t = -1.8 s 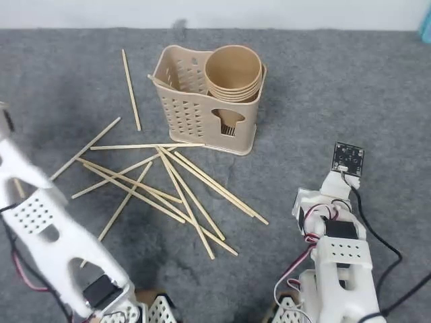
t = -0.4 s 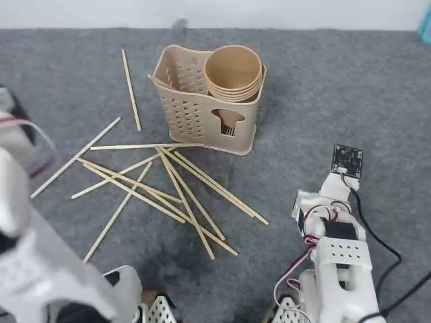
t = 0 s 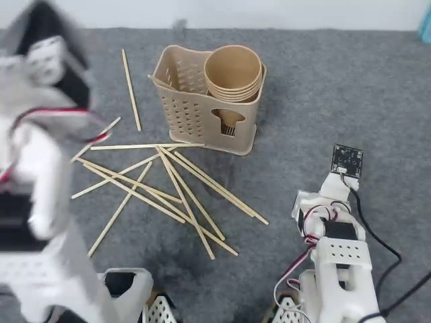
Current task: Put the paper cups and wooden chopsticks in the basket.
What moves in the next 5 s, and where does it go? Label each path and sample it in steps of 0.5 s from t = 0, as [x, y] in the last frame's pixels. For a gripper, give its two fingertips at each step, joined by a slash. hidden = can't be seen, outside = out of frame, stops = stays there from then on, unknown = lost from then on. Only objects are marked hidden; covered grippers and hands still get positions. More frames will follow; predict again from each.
wooden chopstick: hidden [157, 28] [163, 67] [170, 87] [173, 95] stops
wooden chopstick: [131, 90] hidden [131, 90] [131, 90] [131, 90] [131, 90] [131, 90] [131, 90] [130, 89] [127, 89] [105, 65]
left gripper: [36, 1]/[42, 0] [143, 2]/[150, 1] [156, 61]/[161, 59] [147, 62]/[168, 61] [88, 52]/[121, 44] [65, 54]/[97, 43] [88, 68]/[114, 61] [111, 83]/[131, 78] [121, 85]/[135, 82] [123, 79]/[130, 77] [101, 50]/[106, 49]

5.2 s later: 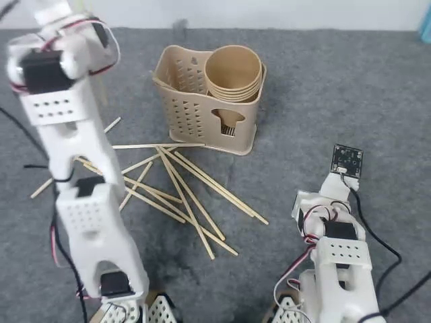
wooden chopstick: [92, 48] [90, 86] [92, 73] [113, 61] [144, 56] [159, 67] [174, 106] [174, 118] [171, 119] [169, 120] [164, 122]
left gripper: [86, 33]/[91, 32] [85, 67]/[90, 66] [88, 73]/[94, 71] [101, 43]/[109, 41] [129, 21]/[139, 20] [148, 38]/[158, 38] [162, 69]/[176, 67] [145, 65]/[161, 62] [111, 72]/[127, 67] [112, 109]/[127, 103] [127, 115]/[142, 109]

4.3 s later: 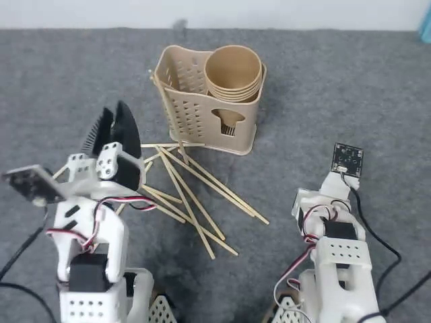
wooden chopstick: [171, 119] [166, 121] [161, 124] [156, 126] [150, 124] stops
left gripper: [106, 107]/[121, 100] [121, 113]/[136, 106] [136, 119]/[151, 112] [151, 125]/[166, 118] [120, 107]/[133, 98] [117, 100]/[131, 90] [119, 102]/[132, 92] [124, 109]/[135, 99] [122, 106]/[133, 95] [121, 105]/[133, 94] [129, 115]/[137, 108]

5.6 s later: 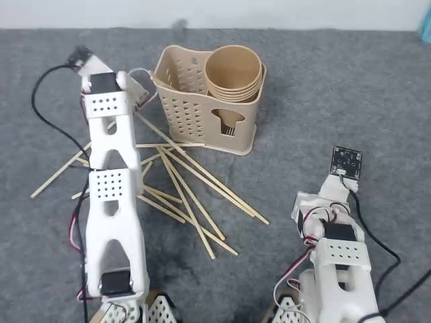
wooden chopstick: [148, 124] [142, 110] [125, 112] [114, 98] [103, 85] [96, 46] [109, 20] [148, 40] [172, 62] [173, 84] [174, 94]
left gripper: [128, 110]/[131, 107] [119, 91]/[123, 88] [104, 86]/[108, 83] [91, 72]/[96, 68] [79, 57]/[85, 53] [65, 26]/[73, 24] [78, 8]/[87, 7] [130, 26]/[138, 25] [148, 39]/[159, 37] [115, 44]/[134, 40] [53, 109]/[73, 99]

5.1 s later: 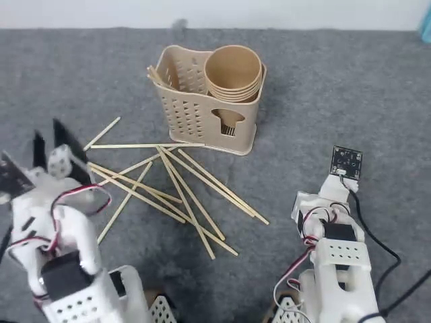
left gripper: [37, 130]/[56, 118] [79, 174]/[109, 169] [86, 162]/[114, 162] [85, 135]/[106, 141] [90, 130]/[106, 136] [90, 131]/[98, 135] [71, 123]/[76, 124] [55, 122]/[60, 121] [57, 140]/[61, 139] [74, 194]/[79, 193] [66, 213]/[71, 210]
right gripper: [319, 202]/[332, 204] [319, 203]/[332, 205] [319, 203]/[332, 205] [319, 203]/[332, 205] [319, 203]/[332, 205] [319, 203]/[332, 205] [319, 203]/[332, 205] [319, 203]/[332, 205] [317, 205]/[331, 207] [304, 210]/[319, 210] [268, 203]/[283, 197]

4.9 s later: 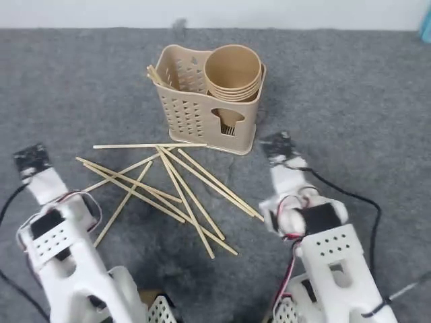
wooden chopstick: [207, 182] [207, 182] [207, 182] [205, 181] [204, 181] [212, 184] [231, 164] [227, 92] [194, 41] [180, 50] [187, 70]
right gripper: [277, 205]/[293, 200] [231, 195]/[245, 185] [199, 183]/[210, 173] [186, 171]/[189, 167] [183, 168]/[187, 164] [191, 171]/[196, 166] [216, 149]/[225, 145] [220, 75]/[231, 72] [184, 18]/[193, 15] [164, 27]/[173, 23] [178, 65]/[186, 61]

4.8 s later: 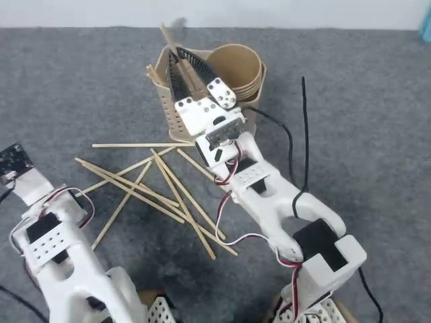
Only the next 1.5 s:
right gripper: [170, 51]/[178, 47] [190, 85]/[197, 81] [210, 118]/[217, 115] [230, 152]/[236, 149]

